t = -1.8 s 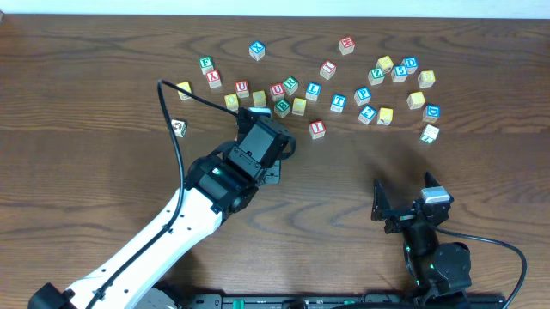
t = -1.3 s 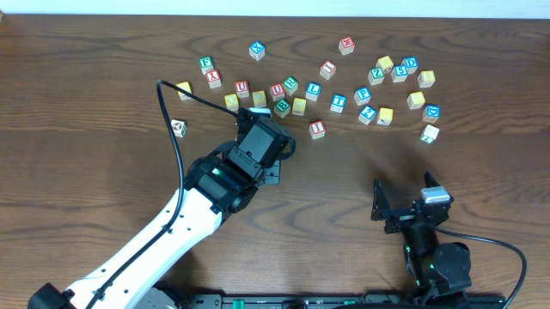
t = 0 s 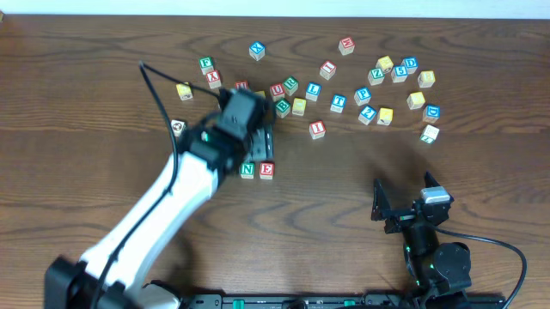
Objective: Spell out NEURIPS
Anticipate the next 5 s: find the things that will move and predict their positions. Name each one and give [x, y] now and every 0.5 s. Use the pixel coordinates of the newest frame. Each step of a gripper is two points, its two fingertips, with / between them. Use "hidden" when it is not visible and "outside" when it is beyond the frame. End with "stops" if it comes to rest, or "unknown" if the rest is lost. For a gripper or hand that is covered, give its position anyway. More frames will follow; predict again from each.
left gripper: [241, 146]/[266, 146] [237, 107]/[263, 106] [233, 80]/[259, 78] [232, 82]/[257, 79] [234, 86]/[259, 84] [234, 82]/[259, 81] [234, 85]/[258, 83] [237, 86]/[255, 84] [239, 90]/[261, 88] stops

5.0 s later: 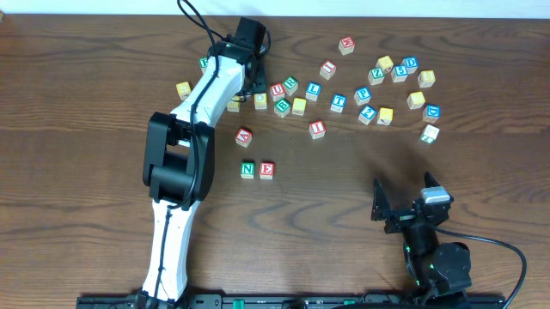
left gripper: [242, 89]/[259, 88] [242, 89]/[258, 88] [242, 89]/[258, 88] [242, 89]/[258, 88] [242, 89]/[258, 89] [242, 90]/[258, 89] [239, 76]/[254, 75] [223, 90]/[239, 90] [230, 121]/[246, 121] [258, 146]/[273, 147] [285, 172]/[300, 173]

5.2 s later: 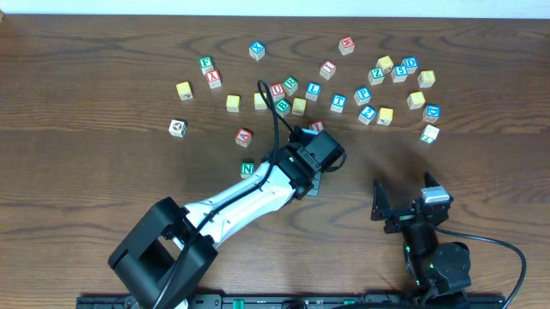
left gripper: [296, 182]/[311, 184] [292, 181]/[308, 183] [289, 180]/[304, 182] [287, 179]/[303, 180] [286, 177]/[301, 179] [284, 176]/[299, 177] [281, 175]/[296, 176] [279, 174]/[296, 175] [278, 174]/[297, 174] [275, 173]/[298, 173] [273, 168]/[297, 168]

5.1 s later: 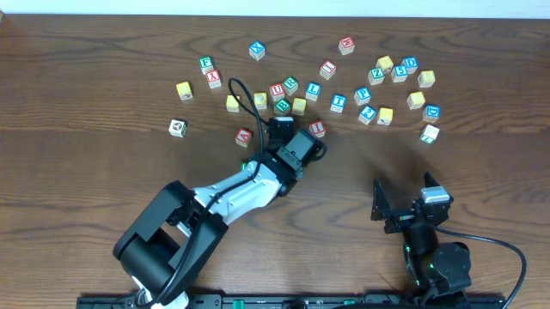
left gripper: [272, 167]/[297, 167] [267, 163]/[291, 163] [268, 164]/[291, 164] [268, 165]/[290, 165] [268, 165]/[290, 166] [270, 165]/[292, 166] [273, 166]/[295, 168] [280, 177]/[302, 180] [277, 179]/[299, 179] stops

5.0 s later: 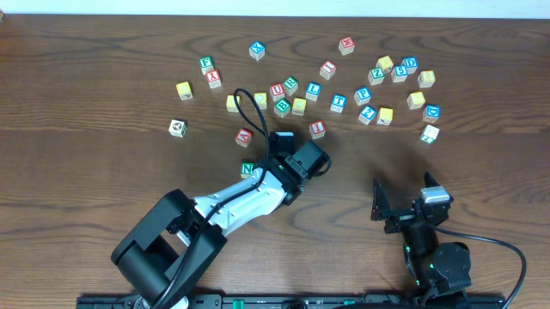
left gripper: [276, 179]/[297, 179] [276, 179]/[297, 179] [276, 178]/[298, 178] [268, 178]/[290, 179] [245, 177]/[268, 180] [227, 172]/[250, 175] [212, 167]/[234, 169] [182, 161]/[202, 161] [178, 163]/[199, 165] [183, 167]/[205, 171] [183, 167]/[205, 171]

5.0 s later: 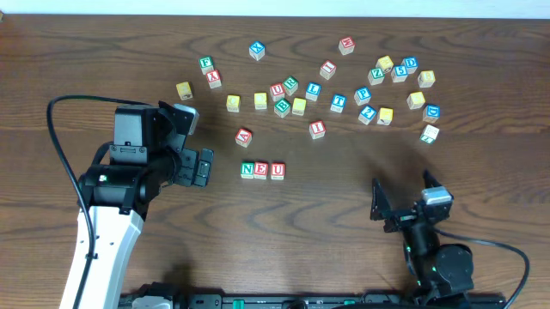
right gripper: [375, 179]/[425, 169] [364, 140]/[418, 119] [326, 112]/[376, 93] [316, 88]/[363, 70] [303, 88]/[347, 70] [290, 88]/[331, 70] [278, 88]/[315, 70] [286, 85]/[324, 69] [286, 89]/[321, 74] [287, 89]/[318, 75] [288, 89]/[315, 76]

